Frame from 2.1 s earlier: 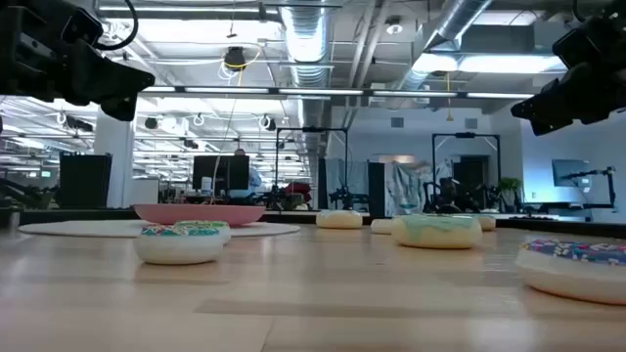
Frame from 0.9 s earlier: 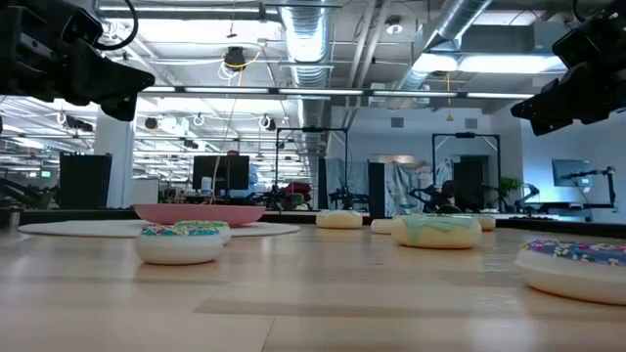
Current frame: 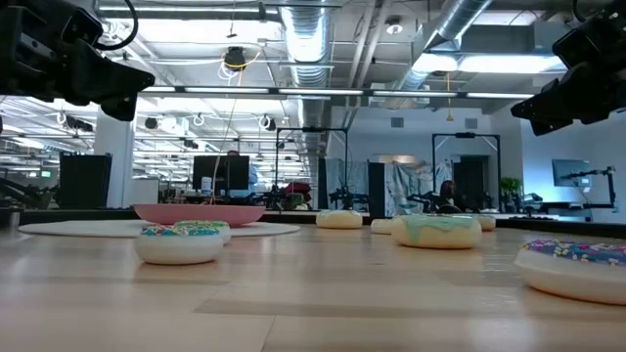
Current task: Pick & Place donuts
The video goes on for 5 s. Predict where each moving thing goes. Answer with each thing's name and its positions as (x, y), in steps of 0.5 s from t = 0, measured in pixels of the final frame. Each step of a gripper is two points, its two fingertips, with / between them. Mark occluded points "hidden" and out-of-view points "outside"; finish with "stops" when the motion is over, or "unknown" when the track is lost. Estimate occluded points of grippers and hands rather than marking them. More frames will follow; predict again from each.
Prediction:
small green sprinkled donut: (202, 233) (202, 233) (202, 233) (202, 233) (202, 233) (202, 233) (202, 233) (202, 233) (201, 233) (200, 234) (209, 220)
robot's left gripper: (150, 82)/(150, 82) (151, 80)/(151, 80) (168, 83)/(168, 83) (162, 65)/(162, 65) (171, 26)/(171, 26) (229, 44)/(223, 36) (243, 121)/(216, 103) (226, 186)/(186, 178) (235, 199)/(187, 207) (217, 238)/(167, 253) (203, 244)/(172, 251)

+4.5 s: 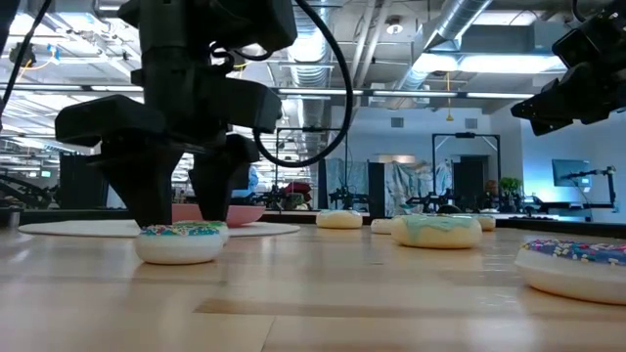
small green sprinkled donut: (200, 234) (209, 220) (218, 207) (227, 173) (216, 177) (224, 183) (223, 202) hidden hidden hidden hidden
robot's left gripper: (217, 238)/(167, 253) (203, 244)/(172, 251) (223, 214)/(206, 216) (241, 167)/(240, 162) (210, 184)/(220, 182) (217, 189)/(229, 188) (220, 206)/(234, 207) (215, 207)/(238, 206) (240, 142)/(256, 136) (280, 93)/(280, 93) (257, 140)/(257, 140)
robot's right gripper: (513, 115)/(513, 115) (513, 115)/(513, 115) (513, 115)/(513, 115) (513, 115)/(513, 115) (513, 115)/(513, 115) (513, 115)/(513, 115) (513, 115)/(513, 115) (513, 115)/(513, 115) (513, 115)/(513, 115) (513, 115)/(512, 115) (498, 99)/(497, 99)

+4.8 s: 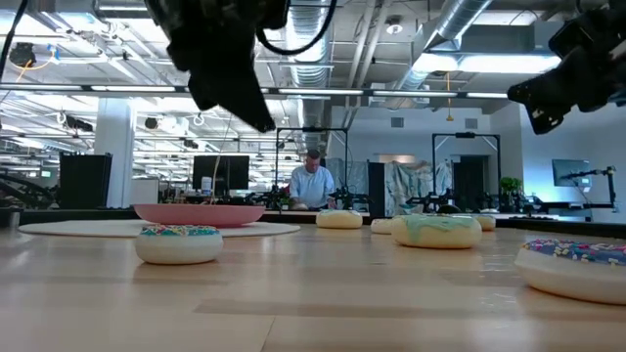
large golden donut: (473, 223) (473, 223) (473, 223) (473, 223) (469, 223) (466, 223) (464, 211) (482, 171) (567, 110) hidden hidden
robot's left gripper: (268, 130)/(268, 130) (223, 148)/(223, 148) (196, 84)/(196, 84) (182, 58)/(182, 58) (177, 69)/(177, 69) stops
robot's right gripper: (507, 96)/(507, 97) (476, 86)/(476, 86) (440, 142)/(445, 143) (462, 191)/(485, 192) (467, 224)/(488, 223) (464, 224)/(479, 224) (468, 223)/(480, 223) (477, 172)/(489, 173) (586, 105)/(607, 109) outside outside

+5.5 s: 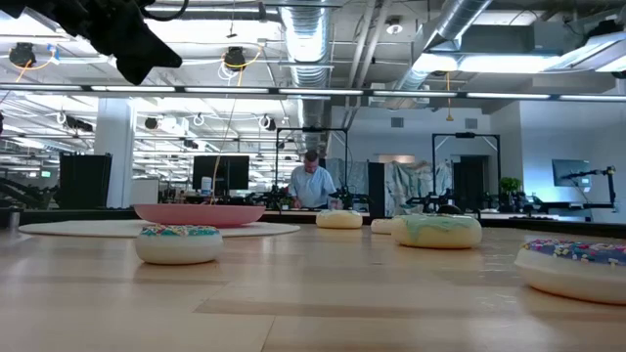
small white donut: hidden hidden hidden hidden hidden hidden hidden hidden hidden (265, 124) (242, 173)
robot's left gripper: (180, 62)/(180, 62) (181, 63)/(181, 63) (181, 63)/(181, 63) (181, 63)/(181, 63) (180, 65)/(180, 65) (177, 70)/(177, 70) (177, 69)/(177, 69) (177, 69)/(177, 69) (177, 69)/(177, 69) (173, 74)/(173, 74) (167, 67)/(167, 67)
robot's right gripper: outside outside outside (486, 155)/(516, 156) (430, 169)/(474, 175) (432, 221)/(478, 218) (428, 240)/(465, 238) (434, 239)/(462, 238) (412, 204)/(438, 210) (263, 112)/(280, 133) (217, 172)/(236, 183)

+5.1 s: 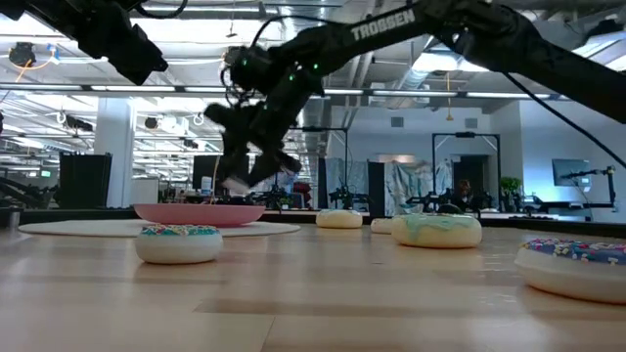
robot's left gripper: (165, 66)/(165, 66) (164, 66)/(164, 66) (165, 67)/(165, 67) (180, 56)/(180, 56) (211, 44)/(211, 44) (255, 23)/(255, 23) outside (299, 32)/(302, 27) (281, 52)/(285, 31) (276, 41)/(268, 13) (248, 176)/(233, 172)
robot's right gripper: (220, 186)/(239, 196) (234, 200)/(256, 206) (234, 199)/(257, 206) (281, 146)/(300, 153) (312, 104)/(321, 114) (452, 117)/(455, 135) (545, 69)/(527, 94) (565, 58)/(548, 76) (566, 64)/(551, 82) (575, 85)/(561, 101) (591, 114)/(577, 127)

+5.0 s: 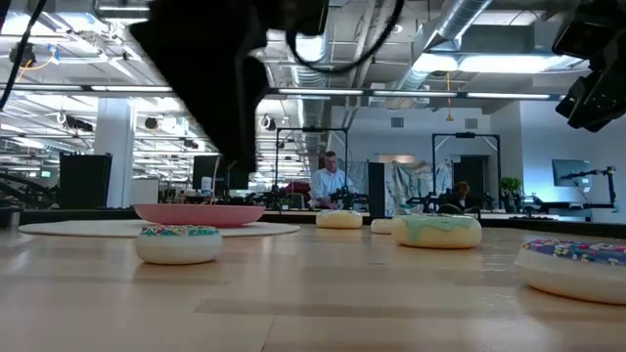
small blue sprinkled donut: (179, 244) (179, 244) (179, 244) (179, 244) (179, 244) (179, 244) (182, 235) (191, 211) (200, 187) (204, 177) (199, 188)
robot's left gripper: (248, 176)/(233, 172) (195, 229)/(169, 242) (192, 229)/(164, 242) (190, 229)/(163, 243) (178, 256)/(154, 279) (187, 254)/(164, 275) (183, 255)/(170, 269) (347, 156)/(362, 148) (241, 161)/(248, 158) (187, 190)/(202, 189) (184, 202)/(199, 203)
robot's right gripper: (591, 114)/(577, 127) (591, 114)/(577, 127) (591, 114)/(577, 127) (592, 114)/(577, 127) (592, 114)/(578, 128) (592, 114)/(578, 127) (592, 114)/(578, 128) (591, 114)/(577, 128) (559, 117)/(554, 130) (532, 117)/(533, 129) (530, 117)/(532, 129)

